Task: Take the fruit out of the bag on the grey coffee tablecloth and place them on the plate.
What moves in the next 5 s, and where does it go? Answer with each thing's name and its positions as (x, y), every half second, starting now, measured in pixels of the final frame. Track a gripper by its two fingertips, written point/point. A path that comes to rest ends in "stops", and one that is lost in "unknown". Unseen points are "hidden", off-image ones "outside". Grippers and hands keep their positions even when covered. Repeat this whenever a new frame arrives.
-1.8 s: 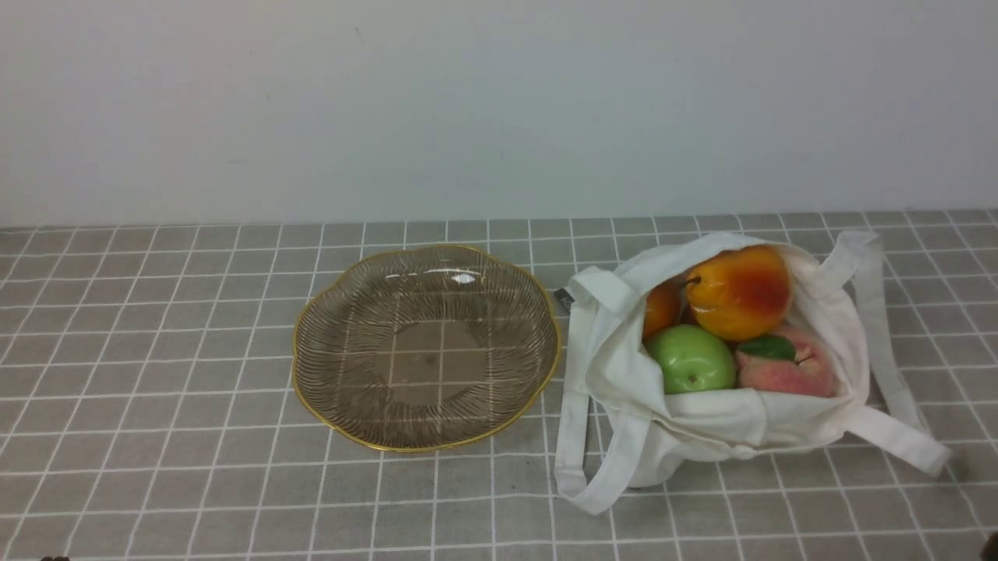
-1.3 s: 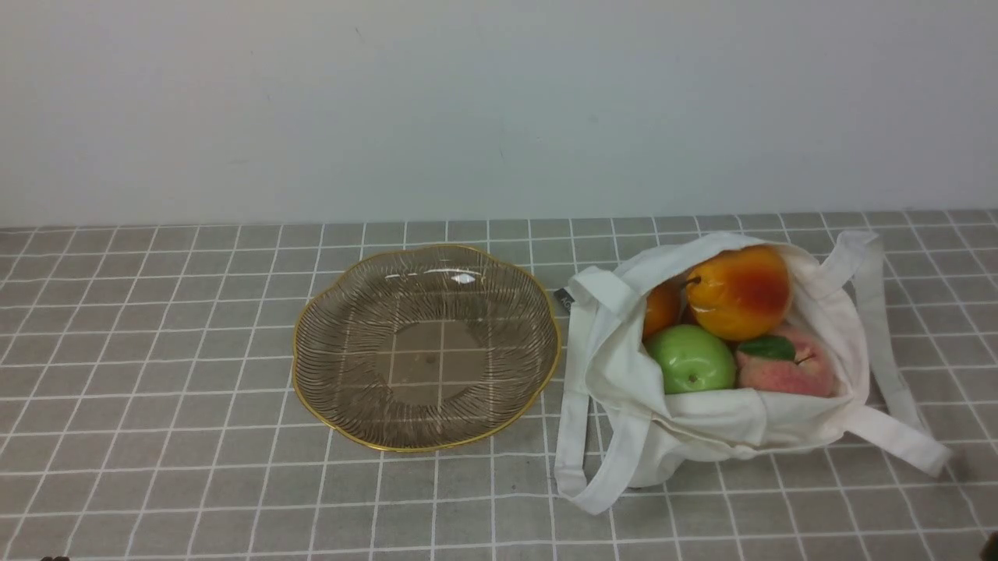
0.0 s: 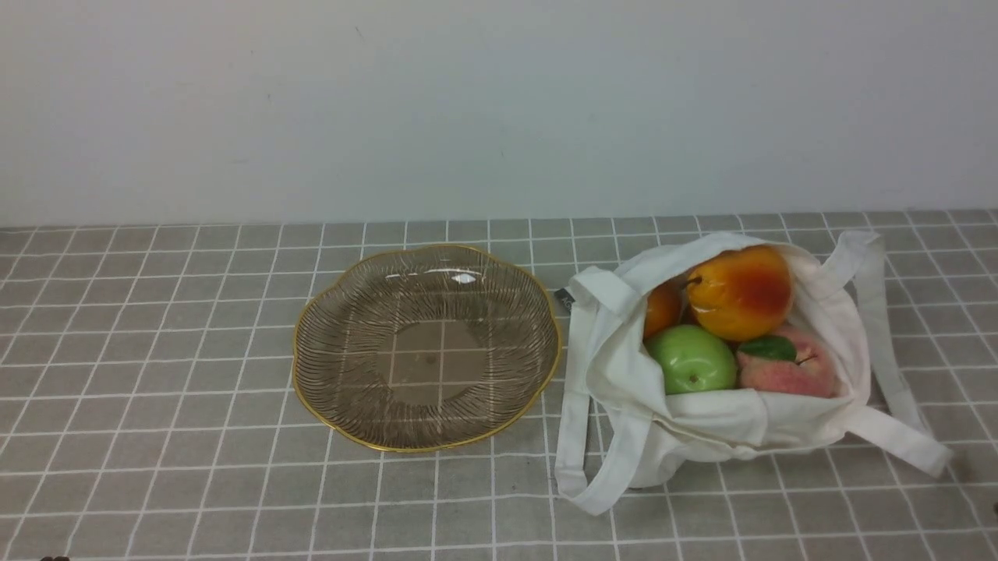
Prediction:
orange-red pear: (738, 291) (738, 291) (738, 291) (737, 291) (735, 290) (733, 290) (745, 299) (769, 313) (690, 277) (546, 283) (409, 314)
robot's right gripper: outside outside (808, 382)/(832, 380) (709, 301)/(789, 297) (697, 279)/(773, 263) (670, 300)/(714, 240) (677, 301)/(708, 248) (708, 271)/(710, 268) (722, 218)/(723, 217) (457, 201)/(458, 201) (463, 232)/(510, 222)

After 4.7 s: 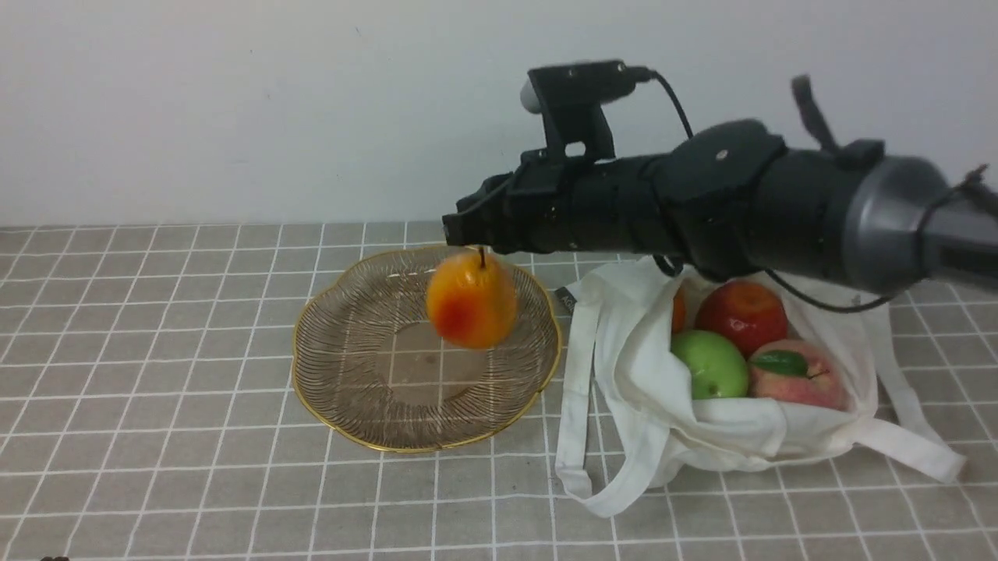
orange-red pear: (471, 298) (368, 324) (395, 314) (424, 302) (460, 299) (499, 316) (503, 328) stops
robot's right gripper: (465, 211)/(471, 209) (445, 226)/(512, 212) (560, 190)/(572, 178) outside (937, 364)/(938, 364) (931, 394)/(931, 394) (986, 435)/(987, 435) outside outside stops

